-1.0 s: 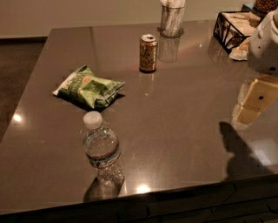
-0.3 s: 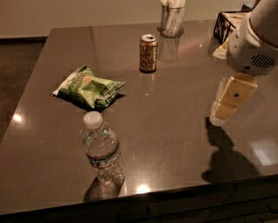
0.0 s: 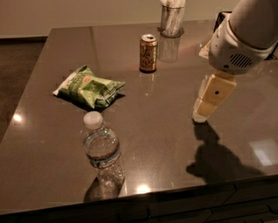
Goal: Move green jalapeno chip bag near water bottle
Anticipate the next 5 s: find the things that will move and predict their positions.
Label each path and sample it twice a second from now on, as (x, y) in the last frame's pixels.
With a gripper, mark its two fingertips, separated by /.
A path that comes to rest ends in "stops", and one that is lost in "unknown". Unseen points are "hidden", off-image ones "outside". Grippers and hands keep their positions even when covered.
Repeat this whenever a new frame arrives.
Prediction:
green jalapeno chip bag: (89, 88) (89, 88) (89, 88) (89, 88) (89, 88) (88, 87) (85, 84) (94, 82) (108, 86) (120, 97) (131, 108)
robot gripper: (199, 119)/(197, 105) (169, 114)/(168, 101) (141, 110)/(140, 97) (122, 109)/(121, 96) (110, 109)/(110, 95) (102, 108)/(103, 94) (99, 103)/(100, 92) (110, 96)/(111, 90) (127, 93)/(127, 88) (139, 101)/(139, 96) (152, 108)/(150, 103)

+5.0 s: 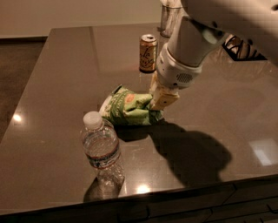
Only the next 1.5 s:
green jalapeno chip bag: (131, 108) (133, 119) (134, 125) (135, 129)
robot gripper: (152, 108)/(150, 103) (154, 119)/(152, 114) (155, 126)/(153, 120) (155, 129)/(154, 124)

